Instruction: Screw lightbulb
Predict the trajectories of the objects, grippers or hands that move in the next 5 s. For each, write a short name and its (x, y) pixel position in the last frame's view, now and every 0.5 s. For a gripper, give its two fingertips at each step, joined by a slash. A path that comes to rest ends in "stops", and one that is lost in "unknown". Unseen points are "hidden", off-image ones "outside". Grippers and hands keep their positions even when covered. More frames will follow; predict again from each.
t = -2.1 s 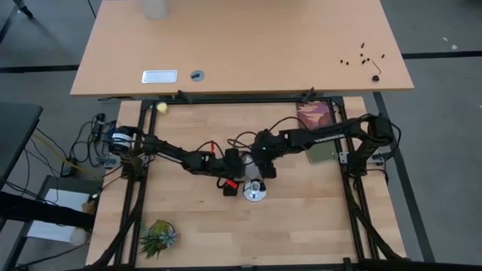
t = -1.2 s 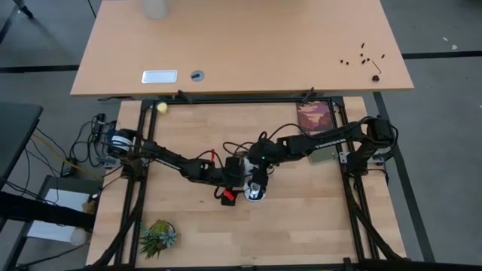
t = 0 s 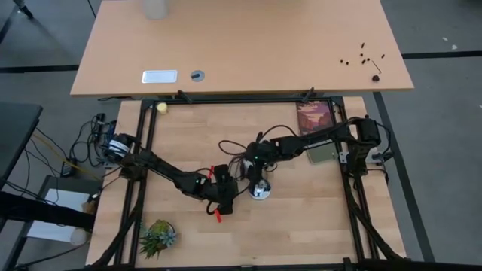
white light bulb: hidden hidden hidden hidden hidden hidden (248, 178) (252, 181) (256, 184) (258, 184) (260, 187)
chrome lamp socket base: (259, 189) (273, 180) stops
robot's left gripper: (237, 180)/(238, 194) (237, 181)/(238, 195) (237, 182)/(238, 196) (237, 182)/(238, 196) (239, 182)/(240, 196) (241, 178)/(243, 192) (251, 170)/(254, 184) (253, 175)/(254, 190) (252, 177)/(253, 185) stops
robot's right gripper: (250, 171)/(254, 163) (258, 166)/(260, 156) (261, 169)/(265, 155) (260, 170)/(265, 156) (264, 170)/(267, 159) (262, 166)/(264, 153) (269, 190)/(269, 177) (263, 197)/(262, 184) (260, 193)/(260, 181) (259, 189)/(259, 175) (264, 180)/(263, 165)

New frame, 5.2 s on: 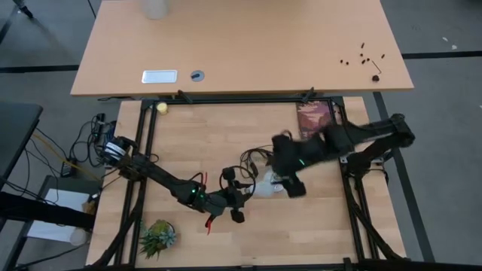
white light bulb: (261, 189) (267, 193) (269, 193) (268, 195) (269, 193) (269, 192) (272, 186) (278, 180) (281, 178) (277, 179) (275, 180)
robot's left gripper: (255, 184)/(256, 191) (262, 191)/(262, 198) (265, 193)/(264, 200) (265, 196)/(263, 202) (265, 193)/(264, 199) (265, 192)/(264, 199) (265, 192)/(264, 199) (264, 187)/(264, 195) (264, 182)/(265, 190) stops
robot's right gripper: (272, 184)/(267, 166) (284, 198)/(280, 182) (274, 200)/(269, 183) (269, 206)/(260, 186) (264, 203)/(257, 186) (263, 200)/(257, 188) (265, 197)/(260, 183) (278, 189)/(275, 176) (280, 180)/(281, 167) (270, 175)/(271, 162) (265, 178)/(266, 166)

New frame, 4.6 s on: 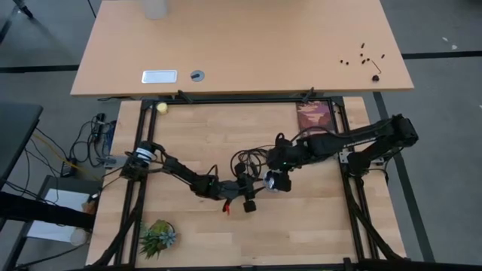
robot's left gripper: (264, 180)/(266, 187) (264, 182)/(266, 189) (264, 181)/(267, 188) (265, 181)/(267, 188) (267, 179)/(269, 186) (272, 176)/(274, 184) (275, 176)/(277, 184) (271, 176)/(273, 183) stops
robot's right gripper: (269, 176)/(270, 164) (265, 178)/(266, 166) (267, 183)/(269, 170) (269, 182)/(270, 169) (272, 183)/(274, 169) (276, 181)/(279, 166) (279, 181)/(281, 167) (280, 181)/(281, 166) (277, 181)/(277, 166) stops

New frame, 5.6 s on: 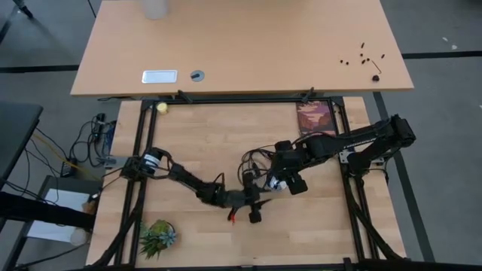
robot's left gripper: (271, 191)/(273, 199) (258, 193)/(260, 199) (250, 187)/(252, 194) (250, 188)/(252, 194) (250, 187)/(252, 194) (251, 190)/(253, 196) (251, 190)/(253, 197) stops
robot's right gripper: (282, 180)/(278, 167) (282, 182)/(277, 170) (283, 180)/(275, 170) (278, 183)/(275, 170) (270, 182)/(276, 171) (269, 179)/(278, 171) (270, 180)/(278, 170) (272, 180)/(280, 169) (271, 176)/(279, 165) (270, 180)/(276, 168) (271, 187)/(276, 173)

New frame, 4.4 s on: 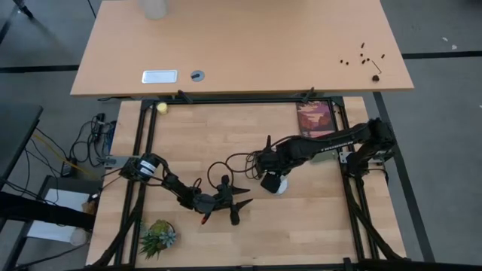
robot's left gripper: (251, 190)/(253, 199) (251, 192)/(253, 200) (251, 192)/(253, 201) (257, 178)/(261, 186) (269, 174)/(272, 182) (270, 175)/(273, 184) (275, 171)/(278, 180) stops
robot's right gripper: (270, 179)/(277, 168) (271, 186)/(276, 172) (273, 186)/(279, 171) (277, 190)/(282, 174) (283, 186)/(286, 169) (285, 186)/(288, 169) (287, 186)/(285, 168) (282, 185)/(280, 167) (281, 185)/(279, 168) (280, 194)/(278, 176) (279, 196)/(276, 178)

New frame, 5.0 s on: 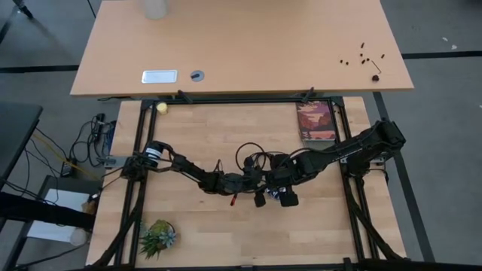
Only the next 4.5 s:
robot's left gripper: (274, 172)/(277, 180) (274, 174)/(277, 182) (271, 200)/(273, 209) (278, 190)/(282, 198) (282, 189)/(287, 198) (284, 183)/(288, 193) stops

